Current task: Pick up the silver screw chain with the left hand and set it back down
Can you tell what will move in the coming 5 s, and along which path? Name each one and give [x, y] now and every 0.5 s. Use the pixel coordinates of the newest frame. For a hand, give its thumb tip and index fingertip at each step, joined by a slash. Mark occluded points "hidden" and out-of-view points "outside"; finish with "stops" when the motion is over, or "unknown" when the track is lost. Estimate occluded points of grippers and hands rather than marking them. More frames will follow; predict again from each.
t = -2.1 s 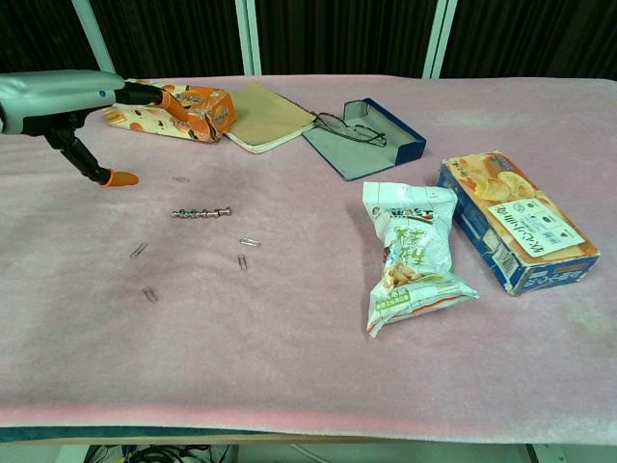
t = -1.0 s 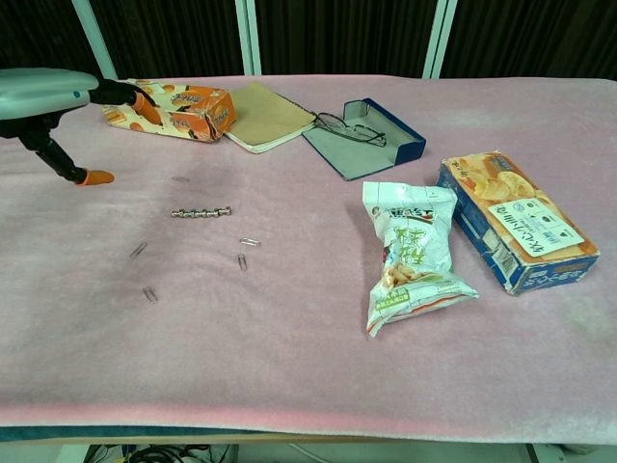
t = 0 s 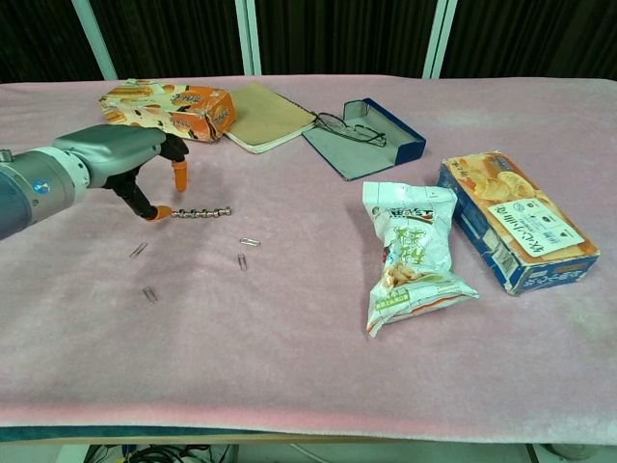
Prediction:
silver screw chain: [202, 213] [202, 213] [202, 213] [202, 213] [206, 213] [205, 212] [203, 211] [203, 210] [203, 209] [201, 201] [198, 187]
left robot hand: [171, 210]/[181, 190] [173, 213]/[180, 197] [172, 221]/[176, 210] [172, 218]/[176, 209] [178, 216]/[181, 207] [179, 215]/[181, 207] [179, 215]/[180, 207] [178, 212]/[180, 204] [177, 207]/[179, 200] [176, 193]/[179, 186] [175, 174]/[178, 167]

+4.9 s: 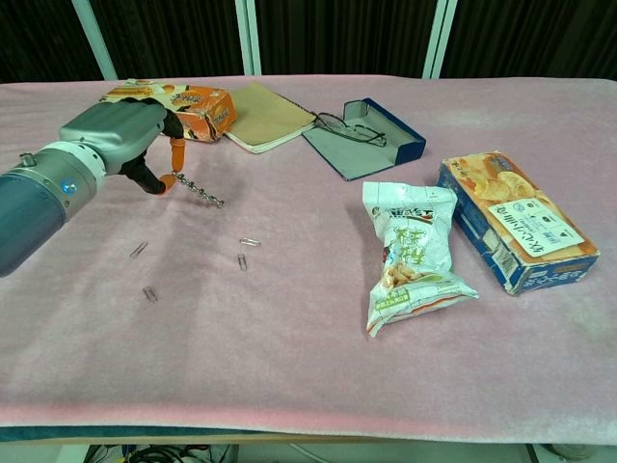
silver screw chain: [198, 190] [200, 173] [186, 159] [172, 155] [171, 159] [173, 150] [140, 149] [110, 172] [113, 196] [116, 209] [126, 221]
metal paper clip: [180, 179] [180, 179] [180, 179] [180, 179] [178, 179] [182, 171] [152, 172] [120, 197] [123, 220] [125, 234] [134, 245]
left robot hand: [174, 177]/[177, 171] [179, 159]/[182, 152] [167, 142]/[170, 136] [157, 137]/[161, 131] [158, 140]/[162, 134] [160, 132]/[164, 126] [125, 126]/[130, 121] [93, 148]/[99, 142] [98, 173]/[103, 168] [102, 186]/[109, 182] [112, 198]/[118, 193]

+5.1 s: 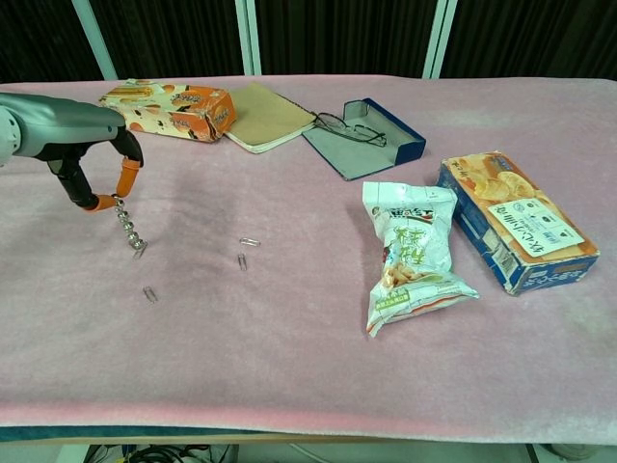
silver screw chain: [128, 224] [131, 226] [131, 248] [134, 268] [154, 263] [197, 242] [234, 231] [233, 230] [239, 228] [242, 220] [240, 218]
metal paper clip: [137, 247] [141, 250] [142, 273] [144, 293] [163, 288] [205, 267] [241, 255] [239, 254] [245, 251] [248, 242] [247, 240]
metal paper clip: [140, 251] [144, 254] [144, 278] [145, 299] [165, 294] [207, 272] [243, 260] [239, 258] [246, 256] [249, 248] [248, 246]
metal paper clip: [150, 294] [150, 294] [150, 294] [152, 294] [170, 283] [211, 262] [246, 252] [243, 251] [249, 248] [252, 240] [250, 238]
metal paper clip: [242, 261] [242, 261] [242, 261] [242, 261] [242, 261] [242, 261] [242, 261] [242, 261] [246, 259] [249, 251] [248, 248]
left robot hand: [115, 201]/[121, 196] [117, 201]/[124, 197] [116, 222]/[124, 218] [121, 243]/[129, 238] [142, 239]/[150, 234] [185, 218]/[193, 213] [225, 209]/[232, 204] [225, 208]/[231, 203] [230, 205]/[236, 201] [233, 197]/[239, 192] [231, 195]/[237, 190]

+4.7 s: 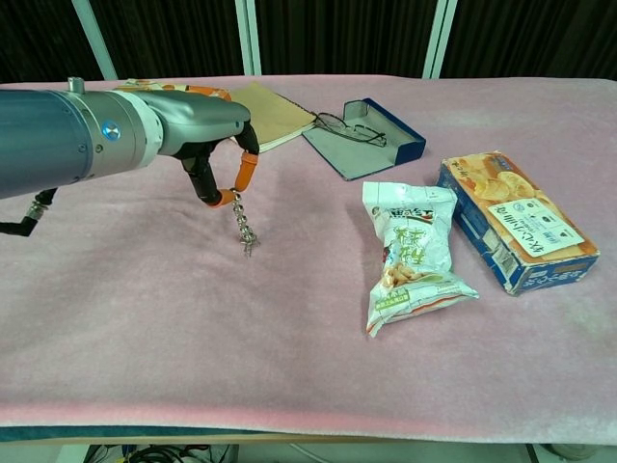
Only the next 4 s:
silver screw chain: [242, 218] [239, 217] [233, 211] [220, 207] [199, 211] [163, 231] [146, 245] stops
metal paper clip: [248, 240] [246, 240] [241, 234] [228, 230] [209, 234] [187, 240] [177, 242] stops
metal paper clip: [249, 246] [247, 246] [243, 240] [230, 235] [212, 237] [189, 244] [178, 246] stops
metal paper clip: [252, 238] [250, 238] [245, 233] [232, 229] [213, 232] [190, 237] [178, 239] stops
metal paper clip: [249, 249] [247, 248] [245, 242] [233, 236] [215, 237] [190, 243] [179, 245] stops
metal paper clip: [250, 241] [248, 240] [244, 233] [232, 227] [212, 230] [188, 235] [177, 236] stops
left robot hand: [233, 195]/[239, 190] [229, 195]/[235, 191] [223, 190]/[229, 185] [209, 186]/[215, 181] [185, 189]/[190, 184] [142, 191]/[157, 187] [62, 182]/[99, 148] outside outside

